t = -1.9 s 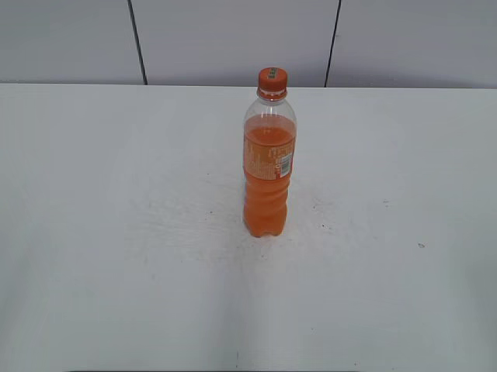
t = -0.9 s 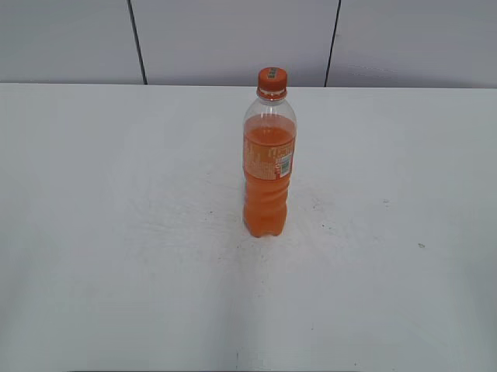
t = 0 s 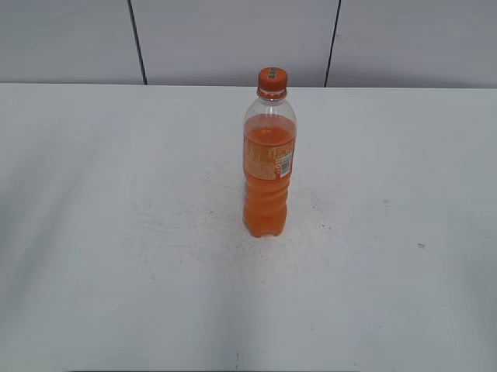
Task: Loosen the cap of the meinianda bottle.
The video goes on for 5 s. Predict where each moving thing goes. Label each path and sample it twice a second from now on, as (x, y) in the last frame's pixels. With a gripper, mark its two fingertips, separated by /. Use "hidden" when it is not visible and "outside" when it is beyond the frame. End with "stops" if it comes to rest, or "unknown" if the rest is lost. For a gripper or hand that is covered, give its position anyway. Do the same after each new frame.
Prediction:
robot's left gripper: outside (43, 44)/(81, 57) (150, 140)/(166, 162) (207, 159)/(218, 195) (261, 162)/(268, 197) (283, 168)/(287, 193) (283, 170)/(287, 190) stops

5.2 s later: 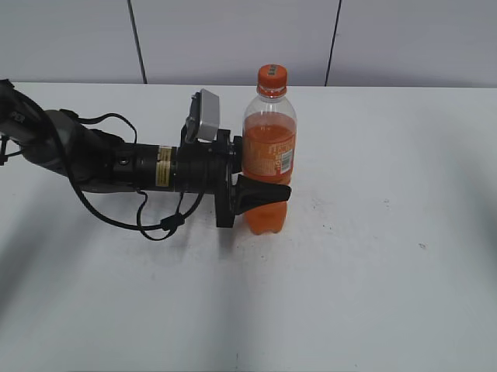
robot's right gripper: outside outside outside (399, 31)/(445, 37) (302, 50)/(349, 54) (269, 57)/(314, 64) (257, 71)/(301, 76) (265, 82)/(297, 84) (265, 83)/(289, 81) (269, 92)/(281, 77) (280, 98)/(282, 78)

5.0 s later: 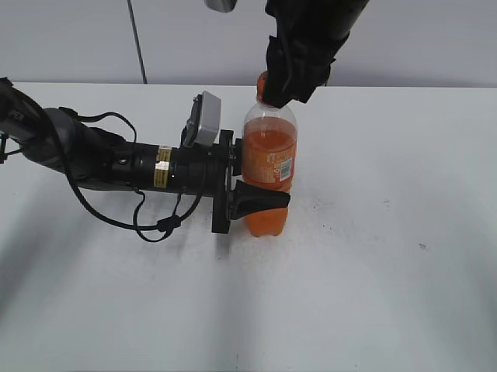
orange bottle cap: (273, 83) (280, 78) (287, 73) (368, 56) (465, 151) (445, 177) (423, 196) (417, 203) (406, 215) stops
robot's left gripper: (284, 173)/(286, 195) (284, 174)/(287, 196) (284, 174)/(287, 195) (284, 174)/(287, 195) (284, 173)/(287, 194) (284, 172)/(287, 193) (284, 173)/(287, 193) (284, 173)/(287, 193) (284, 172)/(287, 193) (283, 164)/(288, 193) (286, 125)/(292, 157)
robot's right gripper: (280, 98)/(282, 78) (284, 86)/(287, 65) (288, 76)/(303, 61) (363, 60)/(384, 52) (456, 152)/(478, 150) (419, 186)/(438, 185) (410, 203)/(428, 202) (409, 209)/(428, 208) (402, 213)/(435, 213) (395, 167)/(430, 169) (399, 118)/(434, 122)

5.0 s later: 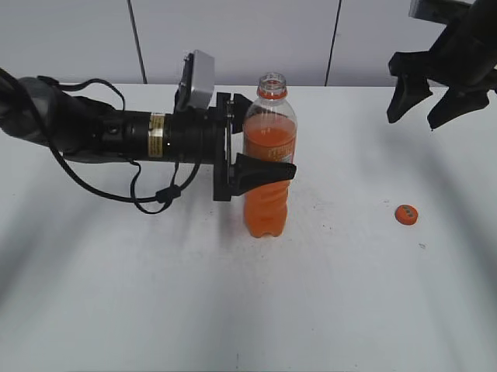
robot's left gripper: (286, 129)/(292, 161) (289, 71)/(295, 110) outside/(296, 25) outside outside outside outside outside outside outside outside
robot's right gripper: (398, 120)/(433, 123) (395, 111)/(430, 116) (414, 80)/(449, 86) (458, 5)/(495, 15) outside outside outside stops

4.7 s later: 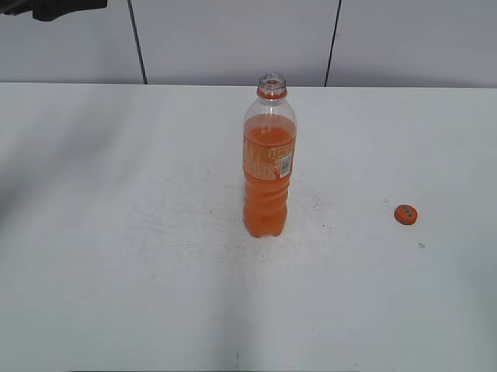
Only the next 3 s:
robot's left gripper: outside (46, 8)/(87, 8) (46, 39)/(97, 36) (57, 74)/(106, 82) outside/(1, 97) outside outside

